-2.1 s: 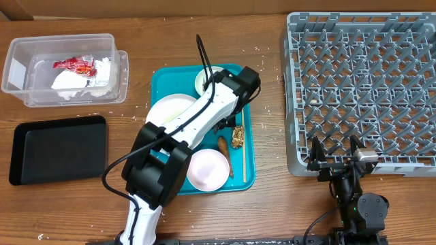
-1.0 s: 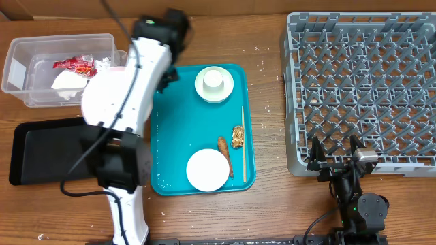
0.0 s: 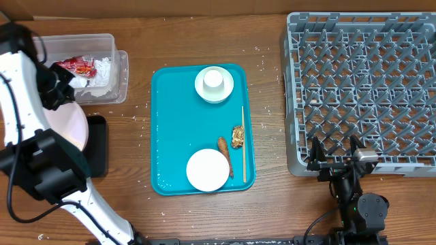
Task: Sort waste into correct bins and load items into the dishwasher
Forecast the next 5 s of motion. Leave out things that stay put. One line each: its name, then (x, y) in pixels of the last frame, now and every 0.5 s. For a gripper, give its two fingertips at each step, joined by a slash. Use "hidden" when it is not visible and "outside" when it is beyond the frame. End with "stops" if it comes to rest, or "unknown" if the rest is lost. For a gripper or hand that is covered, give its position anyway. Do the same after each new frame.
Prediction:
large pale pink plate: (61, 129) (62, 127) (68, 123) (74, 120) (59, 125) (49, 122) (55, 121) (88, 108) (153, 110) (185, 120) (183, 123)
robot's left gripper: (73, 101)/(73, 100) (63, 99)/(63, 98) (65, 94)/(65, 94) (64, 93)/(64, 93) (44, 102)/(44, 101) (35, 103)/(35, 102) (38, 102)/(38, 102) (89, 83)/(89, 83) (178, 92)/(179, 92) (211, 117)/(211, 117) (207, 119)/(213, 119)

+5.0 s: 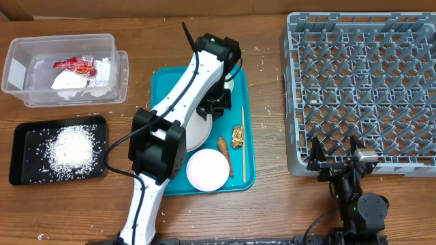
robot's left gripper: (207, 119)/(213, 119) (187, 78)/(221, 75) (181, 67)/(214, 62) (136, 45)/(168, 32) (72, 55)/(101, 35) (69, 56)/(98, 36) stops
robot's right gripper: (316, 138)/(352, 136) (316, 138)/(352, 136) (316, 138)/(352, 136) (316, 138)/(352, 136) (318, 134)/(354, 131) (339, 163)/(383, 139) (332, 67)/(377, 39) (228, 57)/(258, 44) (202, 68)/(231, 58) (199, 75)/(229, 70) (199, 84)/(229, 79)

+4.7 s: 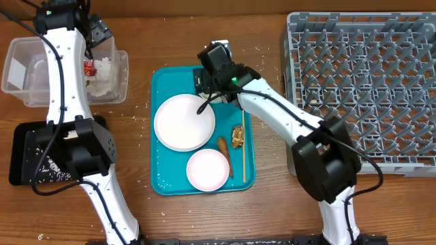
white cup: hidden hidden hidden hidden hidden (396, 63) (411, 80) (399, 88) stops
robot's right gripper: (202, 78)/(232, 74) (199, 86)/(227, 82) (204, 86)/(225, 82) (228, 45)/(248, 45) (362, 19)/(382, 30) (403, 53)/(420, 66) (415, 62)/outside (365, 54)/(394, 74) (212, 49)/(242, 44) (188, 82)/(210, 75) (192, 88)/(209, 84)

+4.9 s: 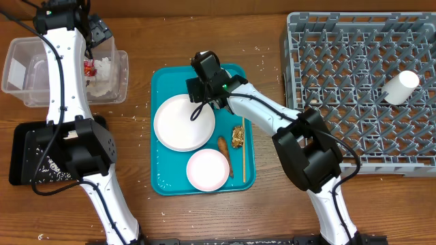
white bowl: (213, 84) (230, 65) (246, 46) (293, 28) (342, 24) (332, 36) (343, 42) (351, 56) stops
robot's right gripper: (191, 88)/(209, 83) (199, 87)/(203, 86) (203, 75)/(204, 75) (304, 13)/(304, 13) (341, 14)/(341, 14) (335, 24)/(335, 24) (359, 28)/(361, 32) (391, 36)/(399, 48) (378, 15)/(383, 17) (355, 49)/(355, 49) (361, 50)/(361, 50)

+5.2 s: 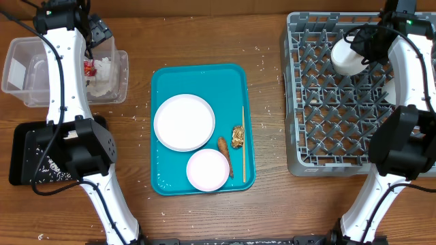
robot's right gripper: (361, 50)/(361, 50) (370, 60)/(370, 60) (354, 46)/(354, 46) (370, 55)/(370, 55) (339, 33)/(344, 36) (232, 56)/(261, 59) (214, 90)/(246, 89) (219, 120)/(247, 122) (194, 100)/(220, 98) (202, 110)/(221, 108) (209, 113)/(218, 113)

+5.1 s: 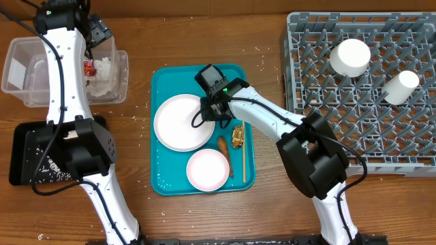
large pale pink plate: (185, 122) (189, 112) (275, 29) (327, 19) (328, 35) (328, 44) stops
robot's right gripper: (211, 114)/(217, 113) (219, 108)/(219, 108) (320, 37)/(321, 37) (367, 25)/(368, 25) (371, 37)/(371, 37) (336, 42)/(353, 41) (251, 65)/(288, 61) (217, 120)/(248, 118) (178, 156)/(205, 147) (178, 171)/(203, 165) (183, 174)/(194, 171)

